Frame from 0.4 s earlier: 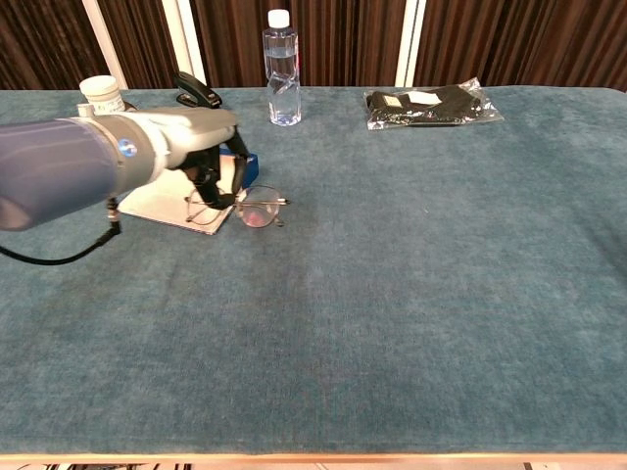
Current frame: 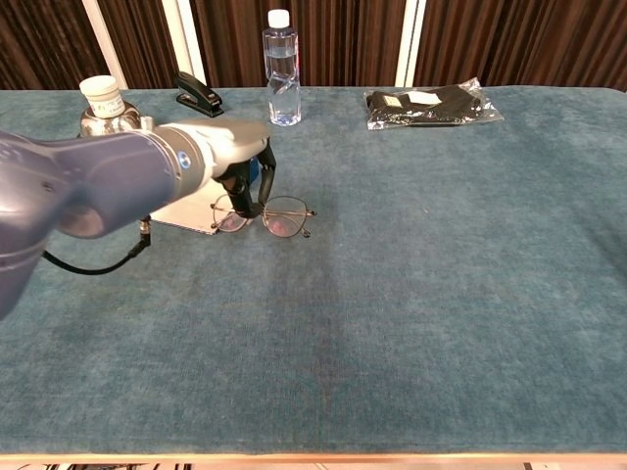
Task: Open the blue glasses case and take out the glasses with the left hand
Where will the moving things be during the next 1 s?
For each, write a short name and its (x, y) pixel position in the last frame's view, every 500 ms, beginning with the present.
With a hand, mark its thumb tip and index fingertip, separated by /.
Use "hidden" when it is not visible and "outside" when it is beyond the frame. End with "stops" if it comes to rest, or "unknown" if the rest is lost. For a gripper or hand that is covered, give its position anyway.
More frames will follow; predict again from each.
wire-frame glasses: (263, 216) (274, 234) (272, 237)
left robot hand: (262, 204)/(256, 211) (276, 211)/(272, 228) (269, 181)/(261, 211)

